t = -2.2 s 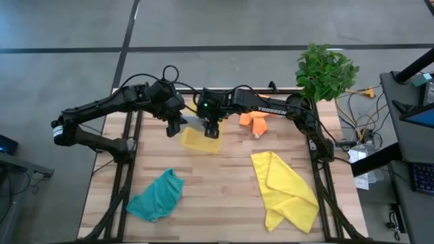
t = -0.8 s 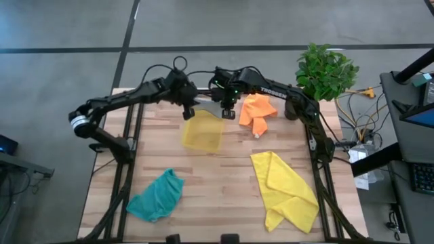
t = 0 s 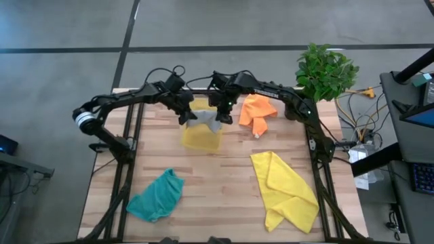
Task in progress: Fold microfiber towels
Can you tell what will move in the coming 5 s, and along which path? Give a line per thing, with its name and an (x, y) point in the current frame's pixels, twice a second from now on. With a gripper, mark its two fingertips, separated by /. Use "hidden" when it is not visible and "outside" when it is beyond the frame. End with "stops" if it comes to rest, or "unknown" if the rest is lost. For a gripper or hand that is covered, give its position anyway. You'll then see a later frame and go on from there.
robot's left gripper: (196, 118)/(196, 118) (196, 119)/(197, 119) (199, 116)/(199, 116) (199, 121)/(199, 121) (196, 123)/(196, 123) (197, 117)/(197, 117) (196, 108)/(198, 110) (189, 94)/(194, 100) (181, 90)/(187, 96) (180, 91)/(186, 97) (176, 94)/(182, 100)
robot's right gripper: (216, 120)/(216, 120) (217, 119)/(217, 118) (216, 117)/(216, 116) (217, 125)/(216, 123) (216, 124)/(216, 123) (215, 116)/(216, 111) (215, 111)/(216, 105) (215, 112)/(215, 106) (214, 116)/(214, 113) (220, 116)/(220, 116) (199, 106)/(199, 106)

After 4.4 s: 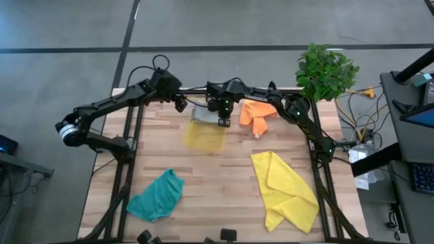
robot's left gripper: (180, 91)/(186, 97) (178, 94)/(183, 99) (172, 91)/(178, 97) (188, 101)/(190, 106) (201, 104)/(201, 104) (202, 99)/(202, 99) (198, 113)/(198, 113) (198, 109)/(198, 109) (197, 139)/(197, 139) (216, 146)/(216, 146) (219, 135)/(219, 135)
robot's right gripper: (223, 118)/(223, 117) (201, 105)/(201, 105) (198, 107)/(198, 107) (213, 95)/(213, 95) (228, 94)/(228, 94) (233, 107)/(233, 107) (229, 107)/(229, 107) (233, 113)/(233, 113) (241, 134)/(241, 134) (258, 136)/(258, 136) (268, 136)/(268, 136)

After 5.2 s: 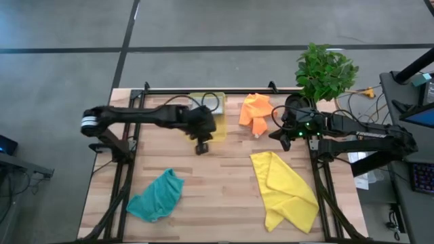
teal towel: (158, 198) (158, 198) (158, 198) (158, 198) (158, 197) (181, 174) (199, 150) stops
robot's left gripper: (211, 139)/(211, 139) (186, 162)/(187, 164) (179, 170)/(179, 176) (177, 178)/(177, 185) (179, 176)/(179, 176) (191, 137)/(191, 137) (193, 128)/(193, 128) stops
robot's right gripper: (269, 136)/(269, 136) (261, 135)/(261, 135) (258, 140)/(258, 140) (259, 140)/(259, 140) (258, 140)/(258, 140) (241, 131)/(241, 130) (207, 135)/(207, 129) (200, 140)/(200, 135) (201, 136)/(201, 132) (200, 138)/(200, 134) (214, 150)/(214, 148)

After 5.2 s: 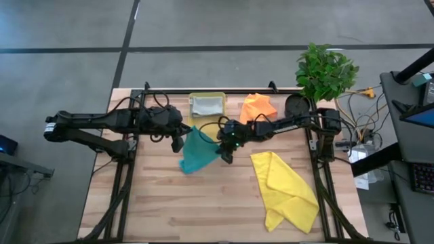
teal towel: (199, 150) (202, 149) (206, 124) (204, 121) (204, 111) (204, 100) (201, 102) (204, 106) (208, 111) (204, 128) (227, 119)
robot's left gripper: (192, 129)/(192, 129) (191, 128)/(191, 128) (183, 103)/(183, 103) (176, 98)/(176, 98) (174, 108)/(174, 108) (173, 77)/(173, 77) (171, 100)/(171, 100) (173, 98)/(173, 98) (173, 100)/(173, 100) (177, 137)/(177, 137) (189, 155)/(189, 155)
robot's right gripper: (216, 153)/(216, 151) (223, 151)/(223, 151) (238, 110)/(238, 110) (242, 97)/(242, 97) (238, 120)/(238, 120) (244, 74)/(244, 74) (245, 110)/(245, 110) (244, 108)/(244, 108) (244, 103)/(244, 103) (244, 134)/(244, 134) (243, 94)/(243, 94)

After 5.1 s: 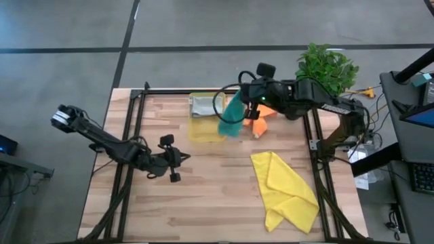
teal towel: (233, 116) (232, 114) (234, 121) (237, 127) (241, 128) (245, 127) (242, 128) (226, 148) (212, 178) (217, 196) (221, 213)
robot's left gripper: (190, 156)/(190, 156) (200, 140)/(200, 140) (217, 126)/(220, 134) (235, 121)/(242, 130) (239, 120)/(247, 129) (244, 127)/(250, 135) (228, 133)/(228, 133) (185, 141)/(185, 141) (161, 193)/(161, 193) (173, 193)/(173, 193) (190, 188)/(190, 188)
robot's right gripper: (243, 89)/(243, 89) (243, 84)/(243, 84) (243, 99)/(243, 99) (242, 112)/(242, 112) (250, 111)/(250, 111) (254, 107)/(254, 107) (255, 107)/(255, 107) (258, 138)/(258, 138) (254, 193)/(254, 193) (244, 204)/(244, 204) (232, 212)/(232, 212)

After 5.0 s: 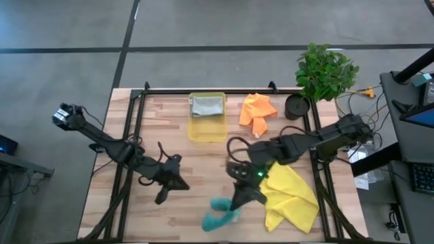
teal towel: (221, 213) (226, 216) (229, 214) (232, 221) (235, 224) (240, 218) (244, 212) (249, 209) (252, 214) (261, 220) (261, 219)
robot's left gripper: (190, 188)/(190, 188) (218, 188)/(213, 194) (232, 205)/(225, 211) (240, 203)/(233, 209) (234, 221)/(227, 224) (231, 224)/(224, 227) (245, 210)/(240, 216) (243, 197)/(242, 205) (245, 201)/(244, 207) (252, 206)/(249, 213) (250, 206)/(245, 213)
robot's right gripper: (232, 212)/(232, 212) (228, 212)/(228, 212) (228, 210)/(228, 210) (243, 229)/(243, 229) (249, 225)/(249, 225) (254, 208)/(254, 208) (254, 208)/(254, 208) (257, 207)/(257, 207) (268, 220)/(268, 220) (277, 212)/(277, 212) (276, 214)/(276, 214)

